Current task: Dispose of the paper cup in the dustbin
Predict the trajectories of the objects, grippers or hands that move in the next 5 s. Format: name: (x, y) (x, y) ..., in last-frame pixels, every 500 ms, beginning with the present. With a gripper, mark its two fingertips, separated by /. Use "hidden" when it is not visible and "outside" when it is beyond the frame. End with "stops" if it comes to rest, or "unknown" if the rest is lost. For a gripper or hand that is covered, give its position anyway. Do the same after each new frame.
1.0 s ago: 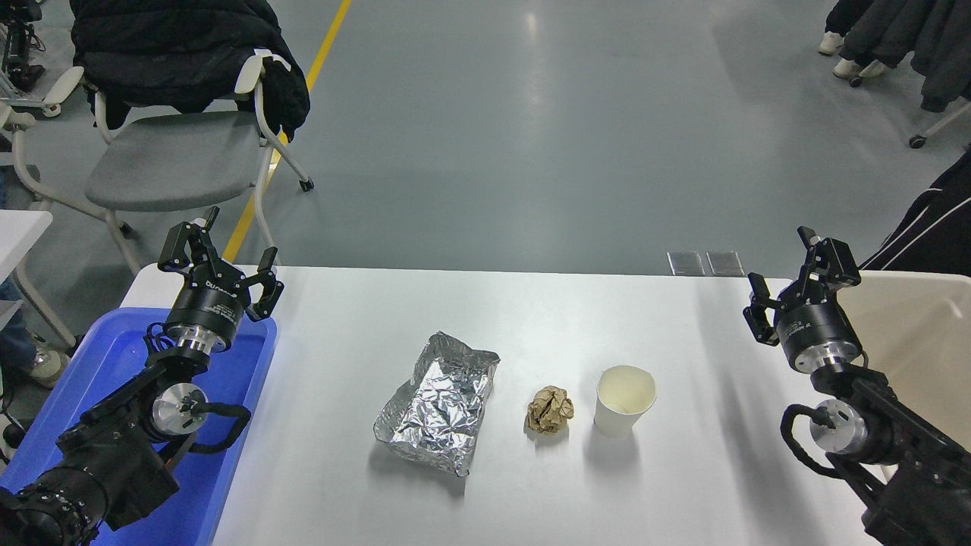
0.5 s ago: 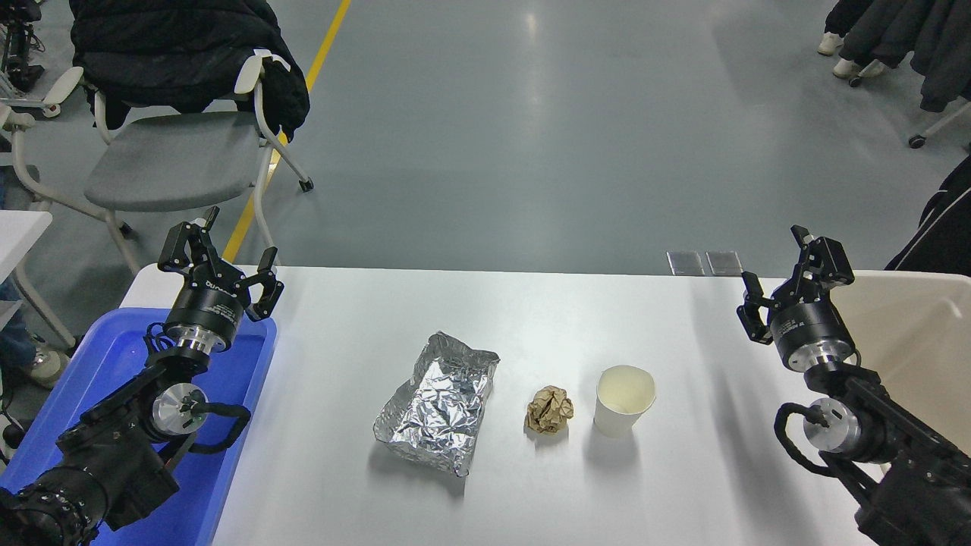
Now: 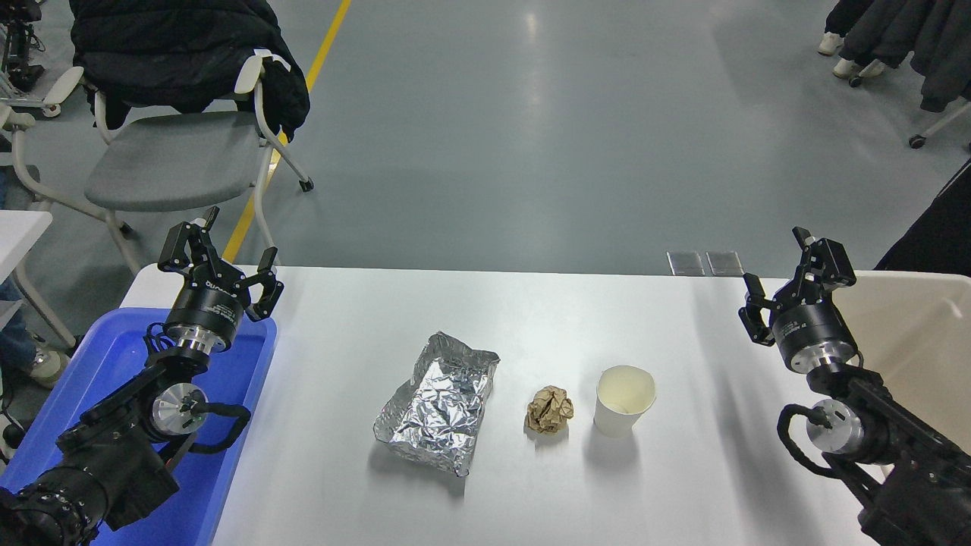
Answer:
white paper cup: (624, 399) (624, 399) (624, 399) (624, 399) (624, 399) (624, 399) (624, 399) (624, 399) (628, 399) (627, 393) (623, 342)
right black gripper: (798, 229)/(750, 276) (809, 228)/(762, 275) (769, 215)/(745, 266) (698, 221)/(698, 256) (650, 273)/(652, 281) (637, 325)/(645, 335) (630, 363)/(637, 372) (634, 382)/(643, 391) (644, 381)/(653, 391) (641, 378)/(650, 387) (640, 330)/(649, 339)

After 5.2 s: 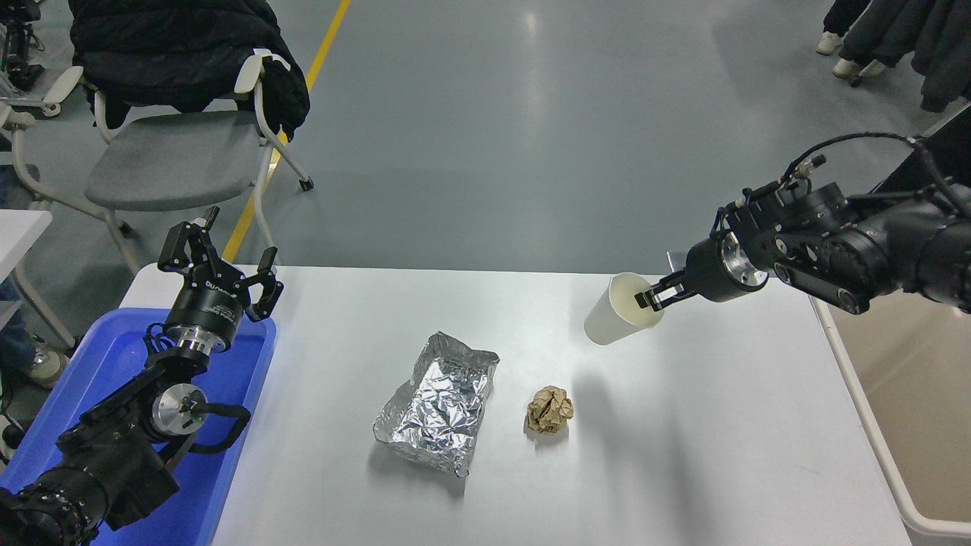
white paper cup: (622, 308) (593, 221) (667, 156) (799, 153) (917, 217) hidden (966, 359) hidden hidden hidden hidden
right black gripper: (640, 297)/(649, 306) (618, 219)/(626, 226) (689, 167)/(696, 175) (813, 171)/(820, 180) (925, 226)/(934, 242) outside outside outside outside (963, 100)/(930, 124) (884, 51)/(839, 113)

